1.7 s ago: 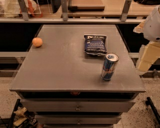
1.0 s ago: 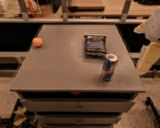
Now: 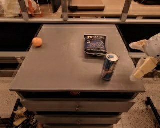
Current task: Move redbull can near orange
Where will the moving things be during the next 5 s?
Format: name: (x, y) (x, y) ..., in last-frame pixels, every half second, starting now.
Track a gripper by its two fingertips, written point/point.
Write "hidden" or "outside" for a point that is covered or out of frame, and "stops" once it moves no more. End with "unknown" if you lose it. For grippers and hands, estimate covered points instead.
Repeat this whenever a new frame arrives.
blue and silver Red Bull can: (109, 66) (109, 66) (109, 66) (109, 66) (108, 65) (110, 60) (111, 54) (112, 49) (109, 49) (100, 46) (86, 39)
robot gripper with yellow fingers: (132, 79)/(130, 46) (127, 79)/(123, 48) (121, 77)/(118, 51) (115, 73)/(113, 54) (108, 70)/(108, 56) (109, 64)/(109, 51) (110, 58)/(110, 46) (111, 54)/(112, 41) (108, 53)/(108, 41) (99, 49)/(99, 38) (85, 43)/(86, 32)

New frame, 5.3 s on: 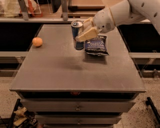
blue and silver Red Bull can: (78, 35) (71, 34) (68, 33) (63, 30) (56, 29) (51, 30) (46, 32) (43, 34) (42, 35) stops
robot gripper with yellow fingers: (77, 39)/(77, 29) (69, 38)/(70, 28) (66, 37)/(67, 28) (60, 33)/(62, 24) (54, 32)/(56, 24) (48, 33)/(50, 25) (44, 34)/(46, 27) (41, 36)/(43, 28) (40, 37)/(41, 29) (39, 39)/(41, 28) (40, 42)/(43, 24)

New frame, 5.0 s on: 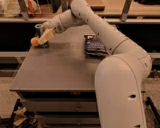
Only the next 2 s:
robot gripper with yellow fingers: (40, 42)/(43, 24) (42, 44)/(46, 22) (44, 45)/(48, 23) (51, 47)/(56, 25) (59, 50)/(64, 27)

